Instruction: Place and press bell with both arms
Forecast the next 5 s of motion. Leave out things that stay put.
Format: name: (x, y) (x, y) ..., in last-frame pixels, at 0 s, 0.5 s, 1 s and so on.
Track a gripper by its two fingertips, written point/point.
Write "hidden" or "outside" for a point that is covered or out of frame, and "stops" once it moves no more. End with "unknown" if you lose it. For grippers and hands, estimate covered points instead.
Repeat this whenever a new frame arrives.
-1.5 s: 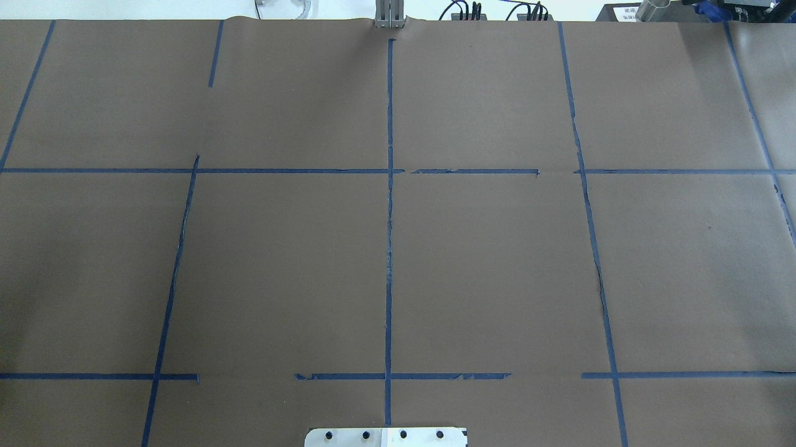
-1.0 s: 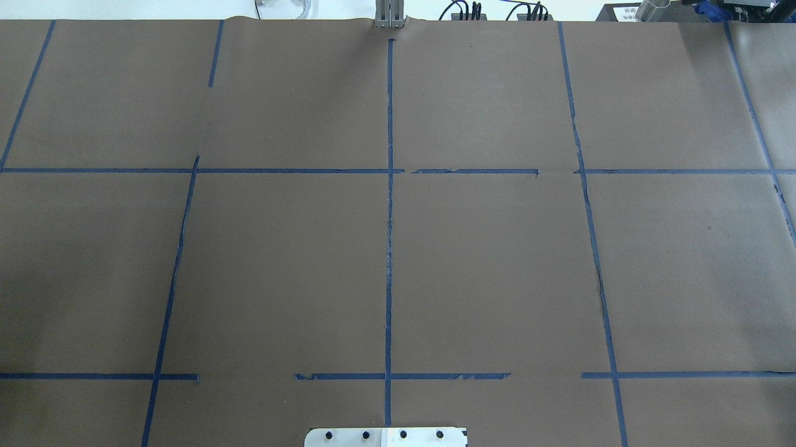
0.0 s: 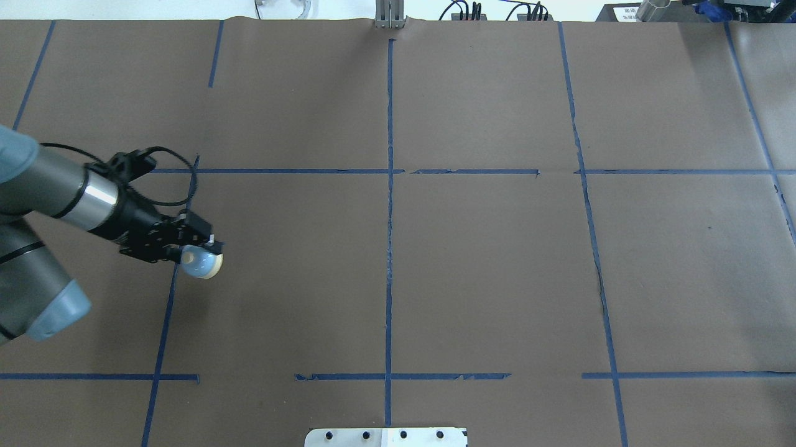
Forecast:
light blue bell: (201, 260) (283, 245) (364, 230) (401, 222) (396, 221) stops
robot's left gripper: (192, 261)/(219, 251) (321, 245)/(354, 234) (385, 230)/(416, 218) (378, 223)/(407, 211) (374, 222)/(403, 210) (363, 222)/(403, 205) (332, 225)/(378, 204) (278, 234)/(326, 212) (202, 259)/(255, 240) (162, 265)/(218, 249) (164, 264)/(220, 248)
robot's right gripper: outside outside outside outside outside outside outside (697, 191)/(741, 190) (496, 220)/(547, 222) (392, 215)/(425, 221) (395, 220)/(395, 220)

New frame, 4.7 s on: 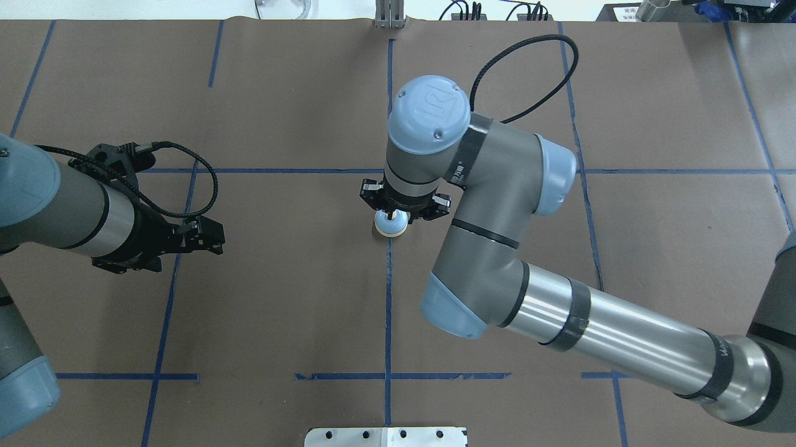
robot's left gripper: (162, 264)/(218, 249) (165, 264)/(221, 248) (166, 265)/(222, 249) (166, 265)/(222, 249) (167, 265)/(222, 249) (167, 265)/(223, 249) (166, 264)/(222, 248) (161, 264)/(217, 251) (118, 265)/(175, 268) (1, 239)/(58, 253) outside
robot's right gripper: (390, 216)/(403, 219) (395, 221)/(395, 221) (391, 219)/(391, 219) (383, 215)/(383, 215) (390, 218)/(390, 218) (390, 217)/(390, 217) (432, 209)/(432, 209) (534, 210)/(543, 211) (662, 207)/(700, 205) outside outside

